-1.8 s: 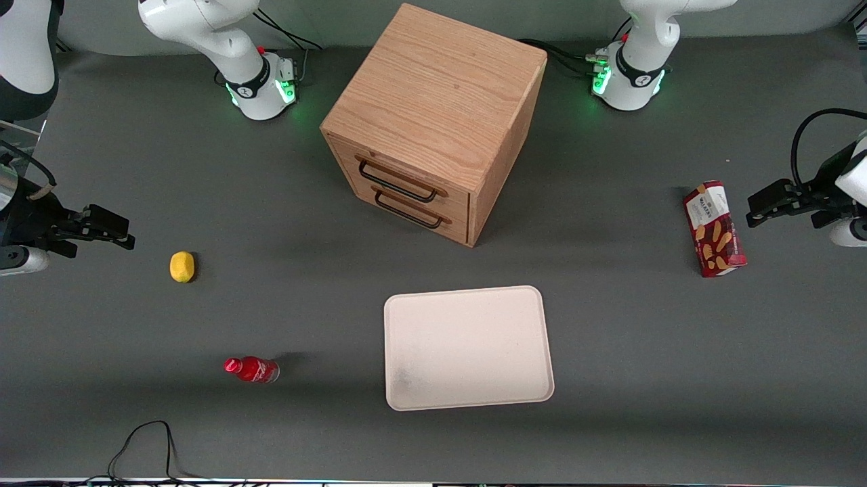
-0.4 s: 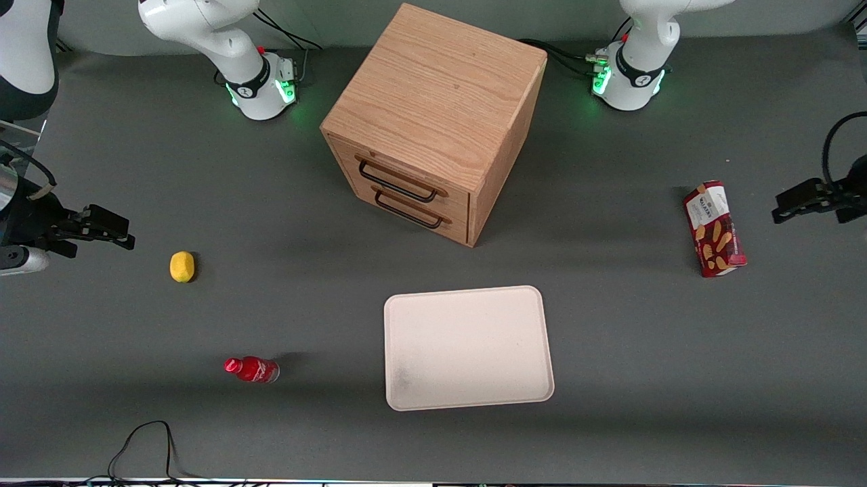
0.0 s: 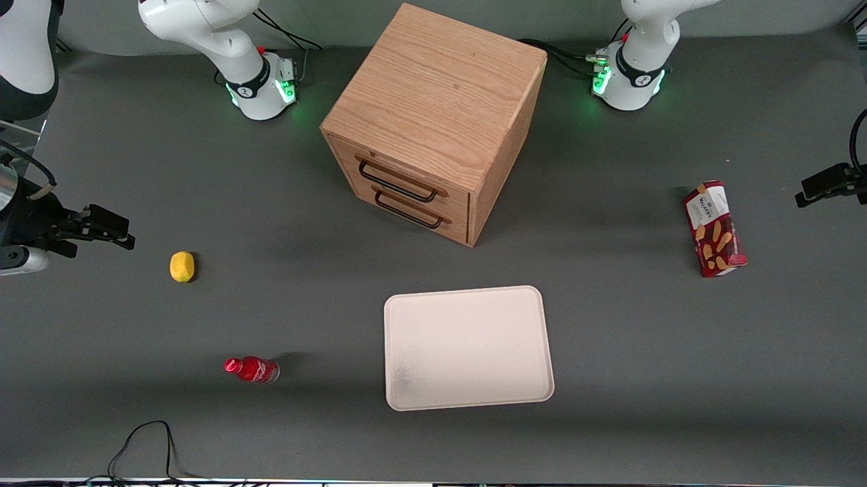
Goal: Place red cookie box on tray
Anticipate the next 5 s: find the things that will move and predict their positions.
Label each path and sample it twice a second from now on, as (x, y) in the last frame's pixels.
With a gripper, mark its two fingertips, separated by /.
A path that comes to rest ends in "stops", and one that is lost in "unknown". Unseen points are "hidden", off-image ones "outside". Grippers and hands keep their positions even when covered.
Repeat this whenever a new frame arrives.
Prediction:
red cookie box: (714, 229) (714, 229) (714, 229) (714, 229) (714, 229) (714, 229) (713, 229) (713, 229) (732, 221) (786, 200) (782, 215)
gripper: (800, 201)/(858, 198) (816, 167)/outside (800, 151)/(854, 145) (758, 185)/(804, 180) (728, 206)/(768, 202) (706, 217)/(742, 212) (698, 221)/(727, 218) (713, 222)/(715, 222) (731, 216)/(733, 216) (800, 185)/(801, 185) (857, 167)/(860, 167)

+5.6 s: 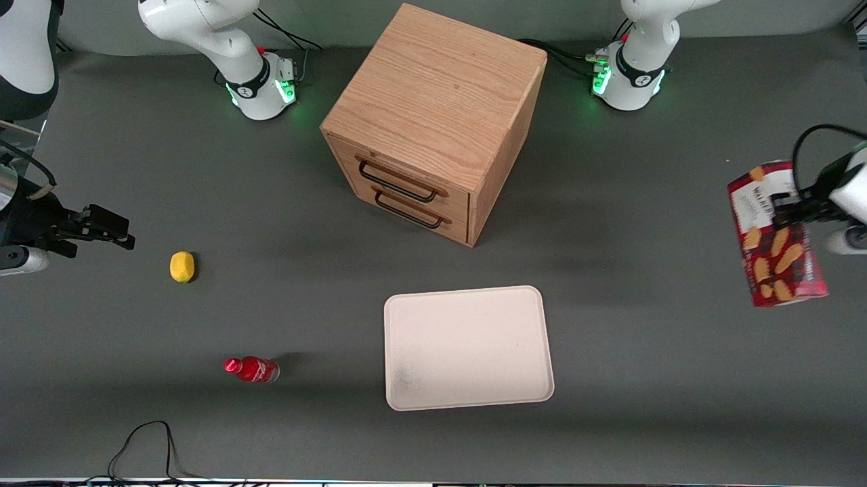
red cookie box: (776, 234) (685, 261) (594, 287) (561, 311) (548, 338) (536, 347) stops
gripper: (775, 225)/(777, 225) (681, 257)/(683, 257) (582, 278)/(584, 278) (557, 300)/(559, 300) (543, 336)/(544, 336) (534, 340)/(535, 340) (529, 344)/(534, 343) (519, 342)/(554, 339) (540, 308)/(590, 304) (579, 250)/(639, 244) (690, 246)/(748, 231)

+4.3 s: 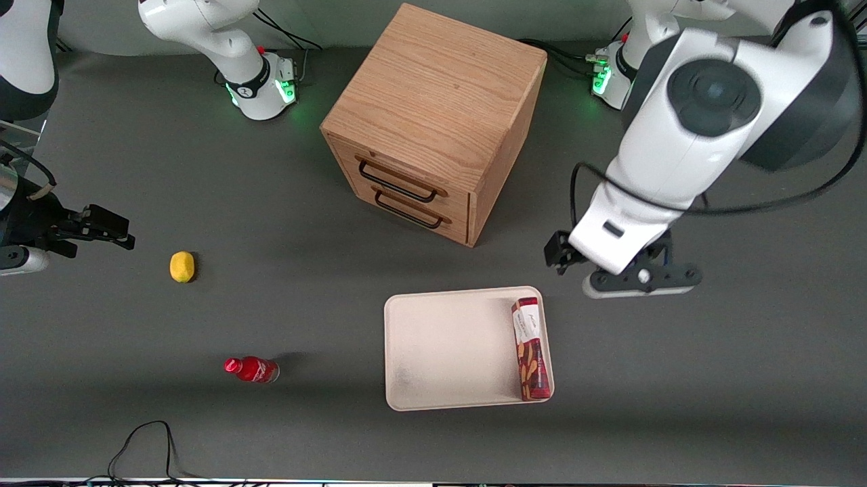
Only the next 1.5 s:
gripper: (560, 271)/(617, 267) (644, 247)/(702, 234) (730, 234)/(787, 221) (760, 226)/(820, 216)

